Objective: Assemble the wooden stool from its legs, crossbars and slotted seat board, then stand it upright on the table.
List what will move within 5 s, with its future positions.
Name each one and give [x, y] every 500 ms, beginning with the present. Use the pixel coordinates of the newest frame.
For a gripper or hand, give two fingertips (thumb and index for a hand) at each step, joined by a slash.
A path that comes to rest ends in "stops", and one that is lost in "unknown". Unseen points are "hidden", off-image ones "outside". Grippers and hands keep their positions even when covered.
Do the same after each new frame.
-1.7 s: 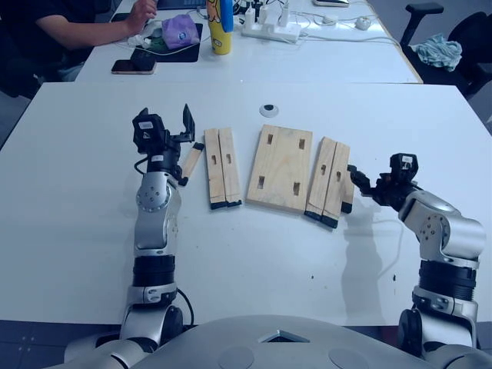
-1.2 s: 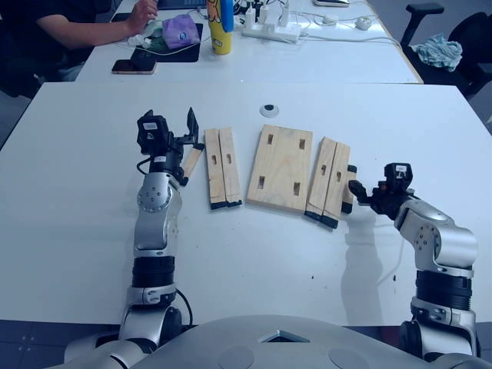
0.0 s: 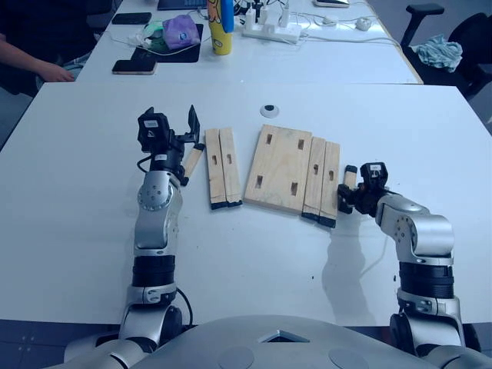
short wooden crossbar: [348, 189] [356, 185] [300, 138] [272, 134] [264, 142] [262, 144] [245, 140] [218, 133] [209, 133] [214, 141] [212, 145]
left gripper: [152, 107]/[192, 105] [158, 107]/[198, 104] [211, 106]/[242, 99] [245, 110]/[261, 109] [254, 114]/[265, 116] [252, 115]/[261, 118] [231, 112]/[239, 115] [199, 109]/[207, 110] [186, 110]/[194, 110] [193, 117]/[201, 118] [192, 120]/[199, 122]
right gripper: [340, 187]/[360, 186] [349, 184]/[365, 183] [294, 143]/[308, 137] [266, 140]/[279, 133] [258, 149]/[271, 141] [256, 152]/[270, 143] [258, 151]/[272, 142] [264, 150]/[277, 141] stops
hand on the left: [71, 72]/[75, 78] [52, 64]/[58, 71] [50, 56]/[57, 63] [49, 54]/[56, 60] [45, 52]/[50, 59] [60, 60]/[67, 67] [72, 65]/[79, 72] stops
hand on the right: outside [95, 21]/[102, 18] [93, 27]/[102, 28] [97, 29]/[105, 31] [92, 33]/[99, 35] [85, 39]/[93, 41] [83, 45]/[91, 48] [81, 51]/[88, 54] [79, 56]/[86, 60] stops

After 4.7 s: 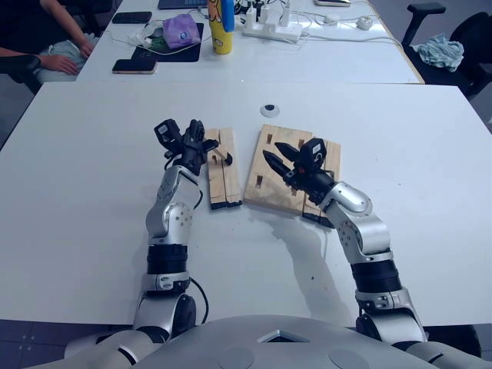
short wooden crossbar: [213, 144] [211, 145] [215, 144] [221, 144] [228, 146] [233, 145] [235, 144] [234, 147] [236, 151] stops
slotted wooden leg: [230, 167] [229, 167] [231, 167] [232, 167] [237, 168] [237, 169] [237, 169] stops
left gripper: [193, 120]/[201, 121] [191, 121]/[198, 122] [195, 117]/[202, 119] [202, 114]/[208, 116] [212, 115]/[219, 117] [225, 115]/[232, 117] [230, 115]/[237, 118] [228, 118]/[234, 121] [231, 123]/[238, 127] [237, 121]/[244, 127] [237, 121]/[243, 127]
right gripper: [263, 150]/[274, 142] [262, 150]/[274, 142] [256, 157]/[268, 149] [237, 191]/[246, 179] [228, 203]/[236, 189] [226, 203]/[235, 190] [225, 203]/[234, 190] [225, 203]/[233, 190] [224, 204]/[233, 191] [224, 204]/[233, 191] [226, 197]/[233, 187]
hand on the left: [71, 62]/[78, 69] [71, 63]/[78, 71] [72, 63]/[78, 70] [72, 62]/[78, 69] [72, 63]/[78, 71] [71, 64]/[77, 72] [71, 65]/[77, 73] [71, 65]/[77, 73] [77, 50]/[83, 58] [92, 15]/[99, 22] [112, 11]/[119, 19]
hand on the right: [82, 53]/[88, 58] [78, 58]/[85, 62] [77, 57]/[84, 61] [75, 47]/[82, 51] outside outside outside outside [82, 19]/[89, 26] [93, 15]/[100, 21] outside

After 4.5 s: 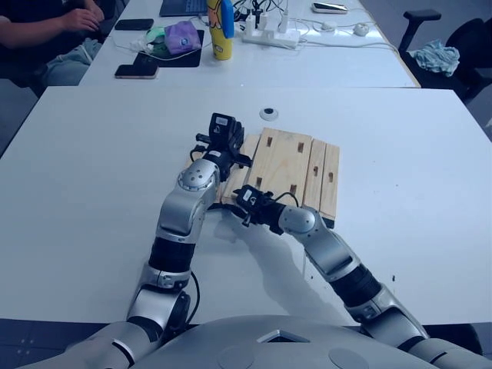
left gripper: [237, 121]/[244, 127] [237, 121]/[243, 127] [236, 121]/[243, 126] [236, 121]/[244, 126] [237, 123]/[248, 128] [237, 124]/[252, 130] [237, 106]/[250, 111] [237, 84]/[247, 86] [261, 89]/[268, 90] [270, 102]/[277, 105] [263, 81]/[270, 83]
right gripper: [224, 204]/[233, 191] [226, 197]/[233, 187] [227, 189]/[233, 182] [227, 183]/[233, 179] [227, 184]/[233, 180] [227, 186]/[232, 181] [255, 168]/[260, 165] [290, 146]/[295, 144] [291, 148]/[295, 147] [284, 149]/[288, 147] [280, 150]/[285, 149]
hand on the left: [92, 15]/[99, 22] [112, 11]/[119, 19] [132, 7]/[138, 15] [147, 5]/[153, 12] [146, 5]/[152, 13] stops

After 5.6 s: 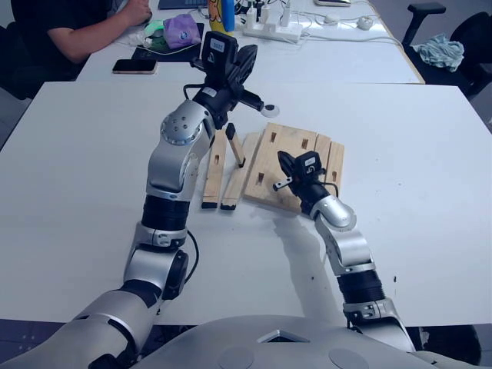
short wooden crossbar: [236, 146] [241, 147] stops
left gripper: [251, 45]/[257, 46] [255, 55]/[261, 57] [259, 64]/[265, 66] [261, 66]/[266, 67] [284, 26]/[291, 27] [296, 0]/[304, 0] [291, 0]/[299, 0] [280, 10]/[287, 11] [277, 22]/[284, 23] [281, 32]/[288, 33] [265, 65]/[272, 67]

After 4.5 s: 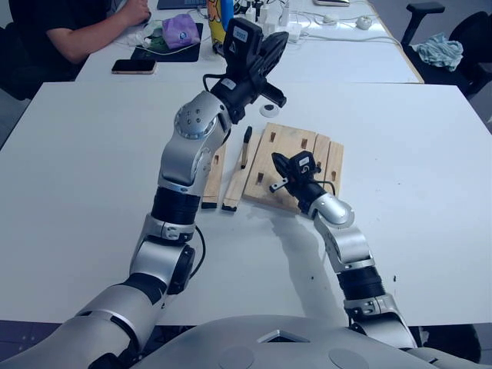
left gripper: [281, 32]/[288, 33] [265, 65]/[272, 67] [259, 67]/[266, 69] [249, 81]/[256, 83] [231, 125]/[243, 130] [216, 162]/[237, 173] [215, 178]/[238, 188] [220, 180]/[241, 188] [220, 182]/[243, 191] [219, 183]/[242, 192] [216, 182]/[237, 191]
right gripper: [272, 154]/[277, 152] [272, 154]/[277, 153] [272, 155]/[277, 153] [270, 156]/[275, 154] [275, 155]/[280, 153] [285, 151]/[290, 150] [286, 150]/[291, 148] [282, 151]/[289, 148] [277, 152]/[288, 148] [274, 153]/[287, 149] [273, 154]/[287, 150]

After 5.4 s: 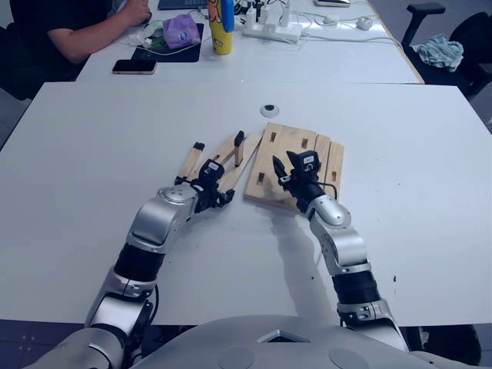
short wooden crossbar: [239, 148] [233, 140] [229, 123] [234, 116] [246, 130] [261, 120] [275, 111] [298, 91] [290, 90] [289, 97] [288, 110]
slotted wooden leg: [237, 167] [234, 159] [235, 141] [246, 130] [261, 140] [277, 135] [294, 129] [316, 111] [308, 111] [309, 117] [311, 126]
slotted wooden seat board: [281, 167] [282, 167] [284, 167] [284, 167] [284, 167] [284, 167] [284, 167] [284, 167] [284, 167] [279, 165] [268, 165]
left gripper: [214, 181]/[234, 191] [213, 170]/[232, 179] [212, 154]/[231, 164] [219, 143]/[235, 159] [228, 155]/[243, 174] [228, 160]/[244, 182] [228, 165]/[246, 190] [261, 177]/[262, 210] [261, 180]/[258, 211] [257, 173]/[258, 205] [241, 168]/[251, 199]
right gripper: [273, 155]/[287, 151] [276, 150]/[290, 147] [283, 135]/[296, 134] [278, 104]/[285, 111] [281, 98]/[289, 111] [299, 100]/[307, 113] [317, 101]/[326, 115] [342, 85]/[351, 99] [334, 85]/[343, 98] [334, 91]/[342, 105] [334, 99]/[342, 113]

